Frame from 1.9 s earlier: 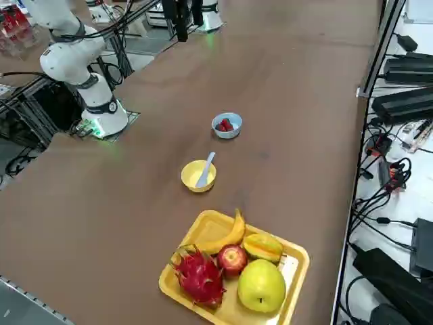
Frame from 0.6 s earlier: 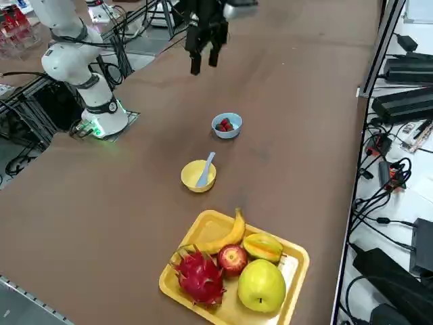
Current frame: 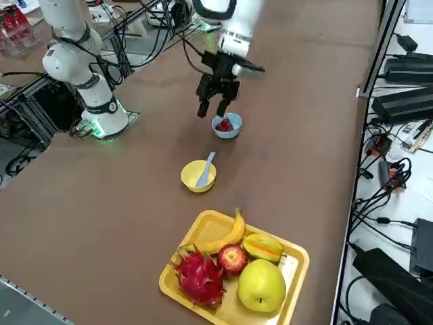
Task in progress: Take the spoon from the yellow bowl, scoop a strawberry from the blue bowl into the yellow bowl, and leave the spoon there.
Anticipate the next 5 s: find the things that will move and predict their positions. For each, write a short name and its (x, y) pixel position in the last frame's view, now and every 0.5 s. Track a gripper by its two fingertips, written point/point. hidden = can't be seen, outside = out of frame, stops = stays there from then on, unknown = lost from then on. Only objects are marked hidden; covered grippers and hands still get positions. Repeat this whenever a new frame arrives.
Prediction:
gripper: (201, 116)/(220, 116) (210, 127)/(226, 130) (211, 141)/(223, 145) (210, 148)/(220, 152) (208, 154)/(216, 159) (206, 155)/(213, 160) stops

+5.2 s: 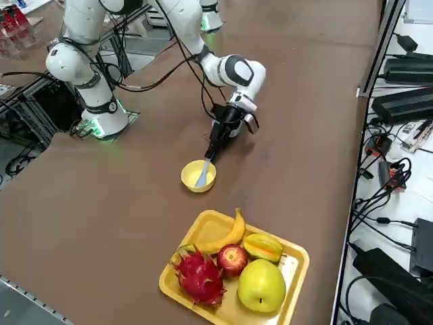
light blue spoon: (204, 172) (204, 171) (204, 170) (206, 162) (214, 136) (223, 110) (231, 95) (236, 92) (236, 97) (233, 104) (231, 108)
gripper: (208, 158)/(210, 160) (206, 156)/(208, 158) (203, 155)/(204, 156) (208, 147)/(209, 149) (215, 126)/(216, 128) (223, 94)/(224, 95) (230, 77)/(232, 78) (235, 73)/(237, 73) (235, 85)/(237, 85) (232, 90)/(234, 90) (230, 94)/(232, 94)

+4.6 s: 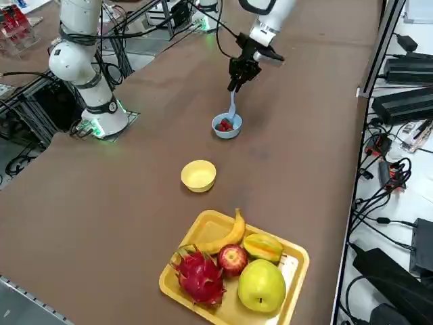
gripper: (231, 90)/(233, 91) (229, 95)/(232, 95) (229, 96)/(232, 96) (229, 96)/(231, 97) (229, 98)/(231, 99) (229, 98)/(232, 98) (228, 95)/(231, 95) (231, 97)/(233, 97) (233, 98)/(235, 98) (231, 101)/(233, 101) (230, 103)/(232, 103)

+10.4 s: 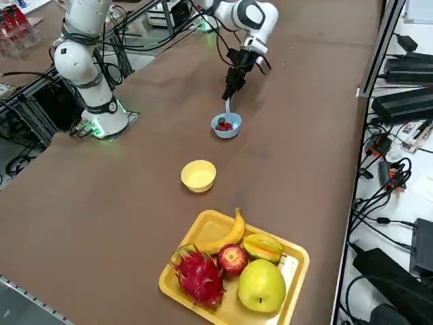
light blue spoon: (227, 113) (226, 113) (226, 113) (226, 113) (225, 112) (225, 110) (224, 107) (223, 106) (218, 109) (213, 112) (205, 125)
red strawberry: (227, 126) (227, 125) (226, 125) (226, 124) (225, 123) (225, 120) (224, 118) (223, 117) (217, 120) (212, 123) (204, 135)
gripper: (225, 100)/(226, 101) (224, 99)/(225, 99) (222, 100)/(222, 101) (222, 100)/(223, 101) (221, 98)/(222, 99) (221, 96)/(222, 97) (221, 94)/(221, 95) (220, 89)/(221, 90) (217, 87)/(218, 88) (215, 91)/(215, 93) (204, 103)/(205, 104)

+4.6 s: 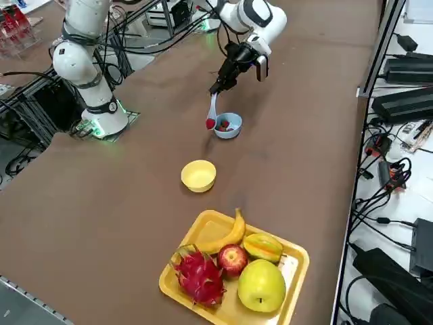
light blue spoon: (212, 112) (203, 129) (197, 141) (193, 148) (190, 155) (194, 150) (198, 151) (201, 159) (201, 165) (202, 171) (202, 172)
red strawberry: (210, 123) (201, 139) (196, 155) (193, 169) (191, 183) stops
gripper: (212, 93)/(213, 95) (202, 108)/(203, 109) (196, 124)/(196, 124) (194, 136)/(194, 136) (193, 138)/(193, 137) (198, 131)/(198, 130) (198, 130)/(198, 130) (200, 139)/(201, 139) (201, 147)/(202, 147) (201, 152)/(202, 153) (201, 150)/(204, 154)

